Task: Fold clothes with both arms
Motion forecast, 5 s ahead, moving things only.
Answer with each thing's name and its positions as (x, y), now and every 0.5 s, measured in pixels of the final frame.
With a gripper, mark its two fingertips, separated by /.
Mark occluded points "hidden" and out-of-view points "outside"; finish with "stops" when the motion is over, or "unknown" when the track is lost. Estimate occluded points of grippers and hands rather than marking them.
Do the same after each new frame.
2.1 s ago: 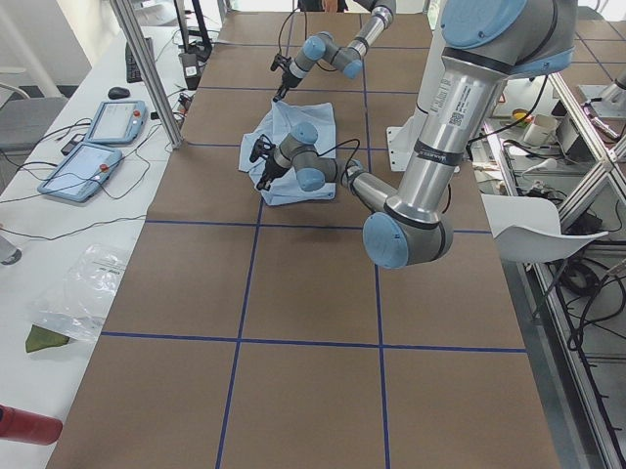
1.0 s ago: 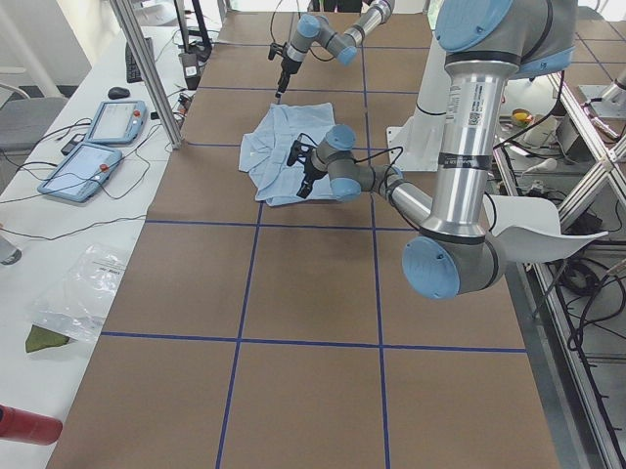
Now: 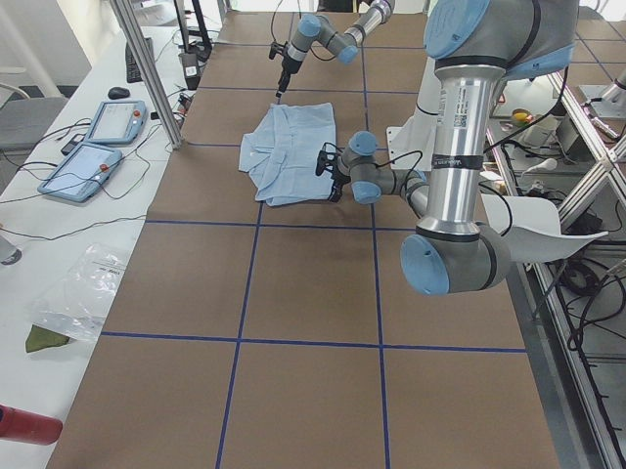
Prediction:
light blue shirt: (291, 154) (291, 156) (290, 157) (290, 158) (279, 168) (270, 175) (263, 177) stops
robot's left gripper: (330, 199)/(333, 179) (330, 196)/(333, 183) (333, 188)/(334, 188) (320, 198)/(320, 198) (262, 218)/(262, 218) (207, 202)/(207, 202) (190, 203)/(193, 198) (199, 210)/(212, 193) stops
robot's right gripper: (277, 97)/(280, 85) (277, 97)/(280, 85) (278, 97)/(280, 86) (279, 99)/(281, 88) (282, 102)/(285, 91) (289, 108)/(291, 98) (290, 113)/(292, 103) (279, 132)/(286, 121) (275, 138)/(281, 129) (269, 142)/(276, 135) (269, 142)/(273, 136)

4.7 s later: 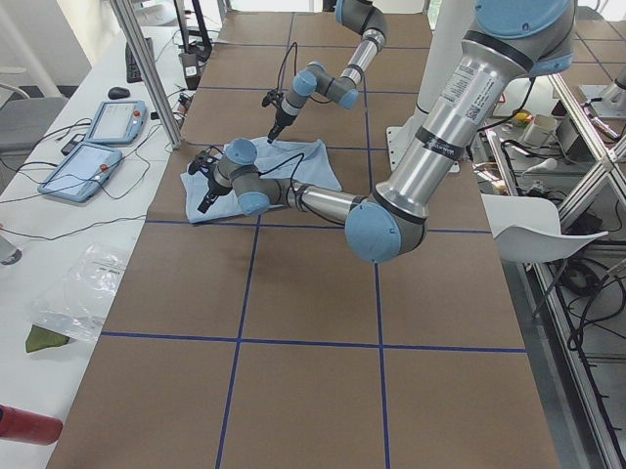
light blue shirt: (259, 178) (261, 176) (263, 174) (268, 169) (279, 156) stops
robot's left gripper: (202, 210)/(216, 193) (202, 210)/(216, 192) (203, 209)/(216, 192) (204, 208)/(216, 190) (204, 208)/(217, 189) (204, 207)/(217, 189) (212, 219)/(228, 201) (213, 227)/(230, 209) stops
robot's right gripper: (269, 142)/(275, 136) (269, 141)/(272, 137) (271, 138)/(271, 138) (285, 127)/(285, 127) (302, 116)/(302, 116) (297, 119)/(300, 111) (285, 139)/(290, 123) (284, 150)/(287, 132) (286, 151)/(288, 132) (287, 147)/(288, 128) (281, 131)/(280, 111)

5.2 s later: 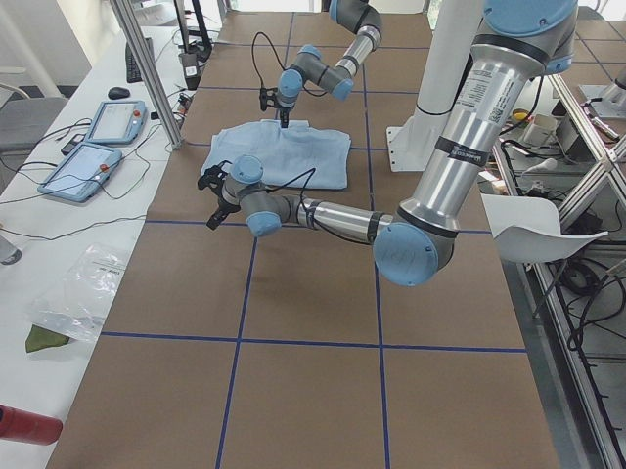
robot's left gripper: (214, 226)/(231, 208) (215, 220)/(231, 202) (243, 206)/(255, 185) (298, 198)/(304, 175) (327, 193)/(326, 172) (335, 185)/(334, 170) (337, 189)/(335, 174) (338, 190)/(337, 175) (340, 190)/(338, 175) (340, 189)/(339, 179) (340, 180)/(340, 180)
robot's right gripper: (283, 124)/(282, 104) (287, 111)/(286, 92) (299, 98)/(299, 83) (304, 96)/(307, 86) (306, 98)/(308, 88) (306, 98)/(309, 89) (306, 99)/(309, 89) (307, 99)/(309, 90) (307, 99)/(310, 90) (308, 100)/(310, 91) (310, 103)/(313, 94)

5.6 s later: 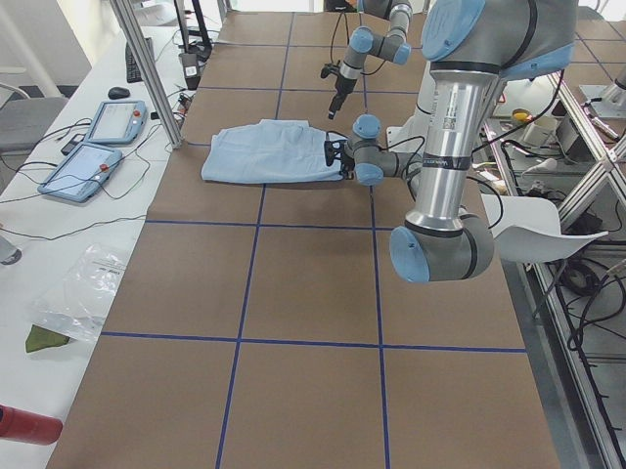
light blue shirt: (276, 153) (276, 153) (276, 153) (276, 153) (276, 153) (277, 152) (279, 151) (300, 148) (327, 146) (322, 150) (317, 154)
robot's left gripper: (341, 173)/(341, 173) (343, 173)/(343, 173) (343, 172)/(343, 171) (344, 170)/(343, 170) (344, 170)/(344, 170) (344, 169)/(344, 169) (346, 159)/(346, 159) (374, 137)/(374, 136) (397, 117)/(397, 117) (387, 110)/(387, 110) (353, 123)/(353, 123)
robot's right gripper: (330, 119)/(337, 111) (341, 132)/(351, 125) (340, 141)/(351, 134) (340, 144)/(350, 138) (339, 146)/(346, 142) (338, 145)/(342, 143) (338, 132)/(338, 132) (358, 114)/(358, 114) (375, 97)/(376, 96) (366, 101)/(367, 100) (346, 104)/(346, 104)

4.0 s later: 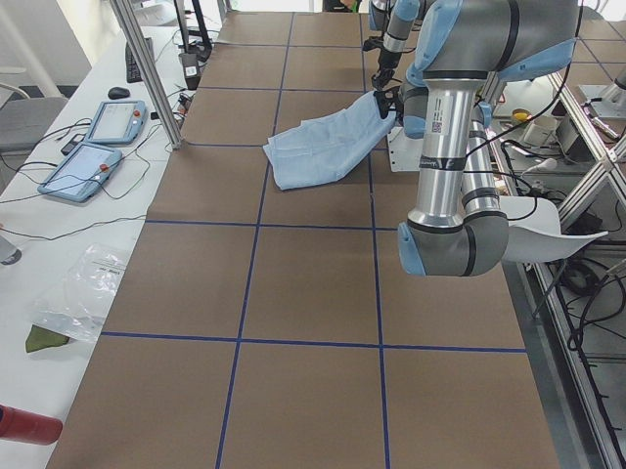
light blue shirt: (328, 146) (322, 150) (317, 154) (312, 158) (308, 159) (305, 159) (303, 158) stops
robot's left gripper: (397, 118)/(397, 118) (389, 110)/(389, 109) (355, 122)/(355, 122) (317, 135)/(317, 135) (294, 154)/(294, 154) (282, 171)/(282, 170) (277, 173)/(277, 173) (271, 174)/(271, 174) (260, 177)/(262, 164) (261, 179)/(267, 160) (262, 180)/(268, 160)
robot's right gripper: (375, 97)/(376, 97) (367, 100)/(368, 100) (348, 103)/(348, 103) (313, 113)/(313, 113) (287, 131)/(287, 131) (280, 140)/(280, 140) (274, 138)/(276, 136) (270, 135)/(273, 133) (269, 136)/(277, 128) (281, 131)/(290, 121) (308, 130)/(315, 119)

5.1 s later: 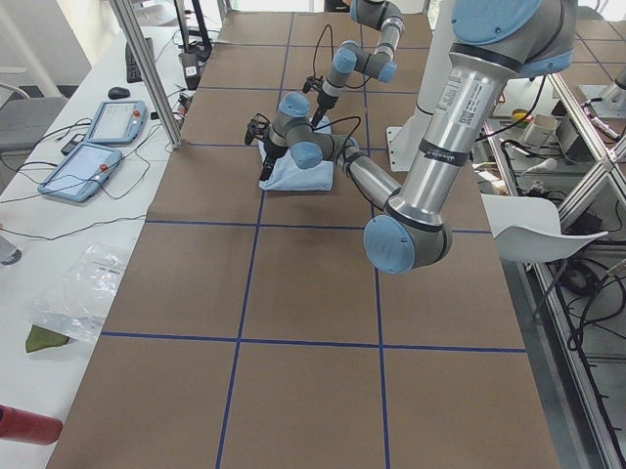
robot's left gripper: (262, 180)/(268, 160) (262, 179)/(268, 160) (262, 179)/(268, 160) (267, 181)/(273, 162) (293, 197)/(303, 177) (291, 228)/(307, 209) (285, 309)/(300, 281) (286, 345)/(297, 312) (309, 344)/(317, 309) (313, 346)/(320, 310) (312, 349)/(318, 314)
robot's right gripper: (310, 131)/(317, 120) (319, 135)/(325, 124) (318, 133)/(323, 123) (300, 101)/(304, 90) (286, 47)/(286, 36) (305, 13)/(302, 3) (327, 9)/outside stops

